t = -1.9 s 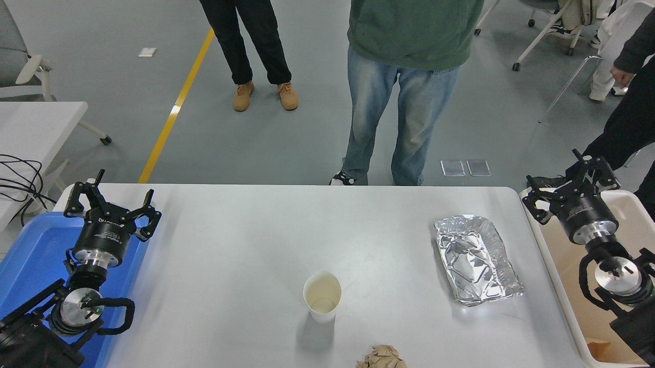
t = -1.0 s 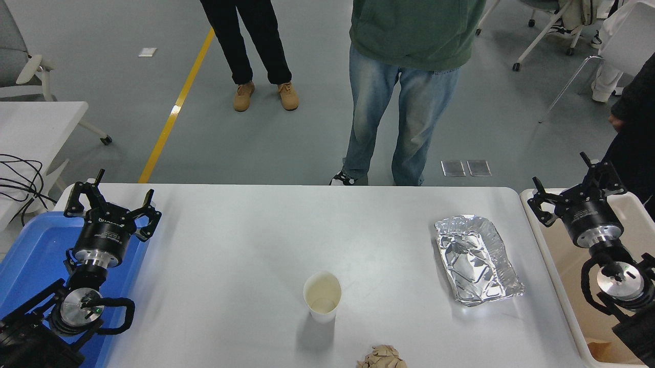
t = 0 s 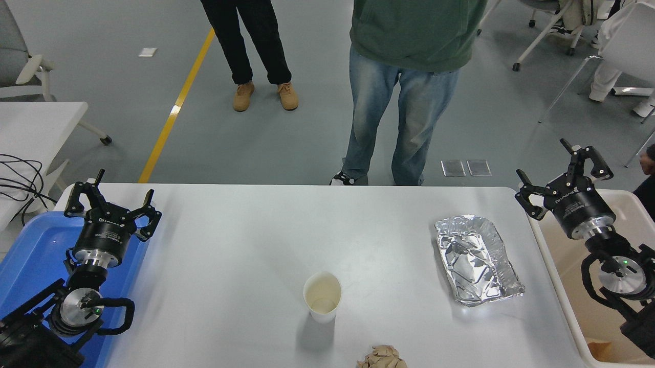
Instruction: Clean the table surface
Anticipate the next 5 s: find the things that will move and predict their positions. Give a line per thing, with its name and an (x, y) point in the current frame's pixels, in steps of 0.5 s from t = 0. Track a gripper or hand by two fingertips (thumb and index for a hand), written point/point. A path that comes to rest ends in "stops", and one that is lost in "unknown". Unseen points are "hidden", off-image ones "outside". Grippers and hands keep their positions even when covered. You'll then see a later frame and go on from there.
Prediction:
human hand: (642, 164)/(646, 174) (635, 162)/(639, 171) (615, 162)/(619, 169) (608, 162)/(612, 168) (606, 162)/(611, 168) (602, 164)/(608, 172) (598, 165)/(605, 172) (593, 163)/(601, 171) (593, 163)/(600, 170) (592, 163)/(599, 170) (587, 161)/(594, 169)
robot's right gripper: (567, 141)/(525, 167) (524, 130)/(497, 167) (467, 143)/(459, 180) (383, 211)/(402, 224) (344, 265)/(369, 256) (342, 281)/(369, 263) (339, 279)/(369, 262) (335, 258)/(370, 243) (338, 241)/(375, 232) (329, 242)/(368, 243) (311, 268)/(351, 271)

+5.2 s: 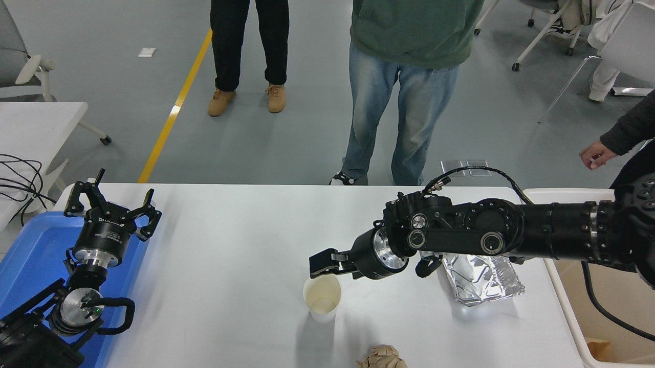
white paper cup: (322, 296) (322, 296) (322, 296) (324, 297) (330, 295) (336, 273) (359, 248) (392, 227) (468, 184) (536, 158) (589, 162)
human hand: (583, 160)/(591, 169) (578, 160)/(583, 169) (580, 155)/(578, 163) (584, 162)/(587, 170) (586, 164)/(592, 172) (588, 163)/(593, 171) (594, 162)/(598, 170) outside outside outside outside
robot's right gripper: (308, 274)/(347, 275) (315, 282)/(353, 280) (317, 296)/(354, 292) (328, 296)/(341, 294) (332, 297)/(332, 297) (341, 271)/(341, 271) (363, 245)/(363, 245) (401, 222)/(401, 222) (468, 186)/(468, 186) (543, 158)/(543, 158) (602, 163)/(602, 163)

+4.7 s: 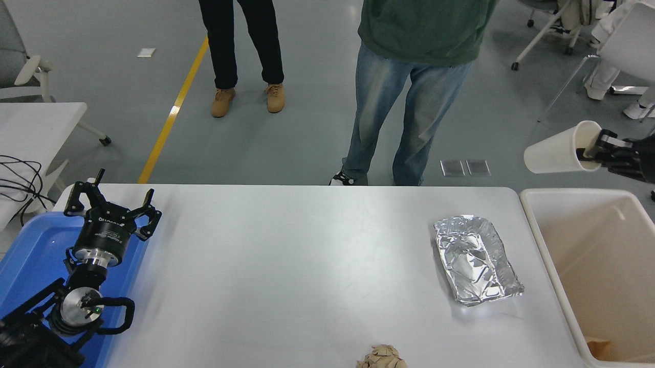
white paper cup: (565, 149) (605, 171) (634, 212) (638, 237) (641, 260) (637, 271) (597, 294) hidden hidden hidden hidden
human hand: outside outside outside outside outside outside outside outside outside (578, 144)/(584, 152) (552, 142)/(559, 150)
robot's right gripper: (576, 153)/(576, 153) (619, 189)/(619, 189) (654, 218)/(654, 218) (651, 249)/(651, 249) (653, 272)/(653, 272) (650, 281)/(650, 281) (651, 264)/outside outside outside (635, 214)/(616, 249) (606, 170)/(566, 197)

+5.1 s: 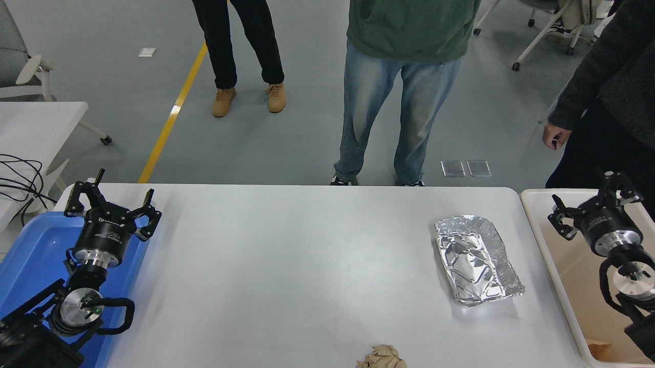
human hand: (545, 141)/(553, 149) (537, 140)/(546, 148) (535, 138)/(543, 145) (535, 140)/(542, 147) (536, 146)/(533, 154) (534, 146)/(530, 154) (527, 146)/(524, 156) stops
robot's right gripper: (597, 164)/(556, 189) (567, 142)/(524, 165) (557, 146)/(516, 169) (556, 147)/(519, 175) (529, 118)/(510, 158) (481, 163)/(499, 192) (449, 187)/(479, 203) (443, 209)/(478, 216) (467, 225)/(504, 225) (480, 252)/(516, 250) (482, 260)/(518, 258)

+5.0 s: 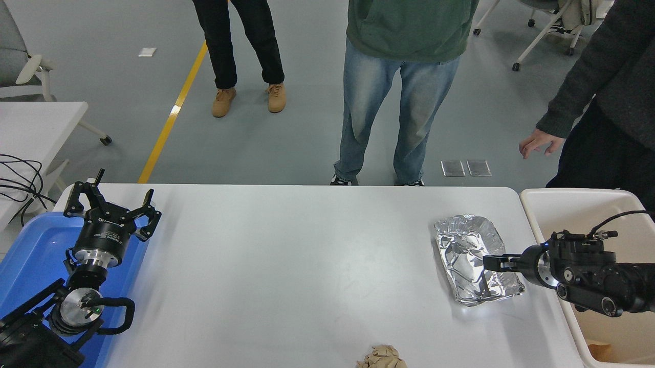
aluminum foil tray: (477, 260) (477, 260) (475, 259) (470, 253) (475, 241) (503, 217) (550, 187) (605, 182) (643, 208) (630, 251) (626, 255)
human hand: (528, 149)/(525, 159) (532, 150)/(536, 158) (533, 150)/(537, 158) (534, 149)/(538, 157) (535, 148)/(540, 156) (535, 147)/(540, 156) (538, 144)/(543, 153) stops
robot's right gripper: (481, 260)/(518, 258) (470, 259)/(503, 257) (485, 259)/(488, 259) (483, 260)/(483, 260) (488, 243)/(488, 243) (518, 217)/(518, 217) (569, 187)/(569, 187) (619, 186)/(619, 186) outside (653, 262)/(653, 262) (645, 264)/(645, 264)

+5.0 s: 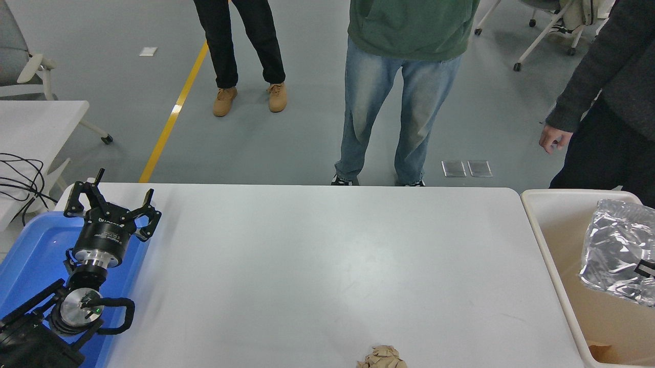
aluminum foil tray: (626, 255) (625, 259) (589, 297) hidden hidden hidden hidden hidden hidden hidden hidden
robot's right gripper: (647, 264)/(647, 264) (652, 269)/(652, 269) (641, 260)/outside (648, 254)/outside outside outside outside/(645, 177) (615, 128)/(569, 157) (559, 139)/(516, 161) (547, 147)/(506, 169) (543, 135)/(505, 163)

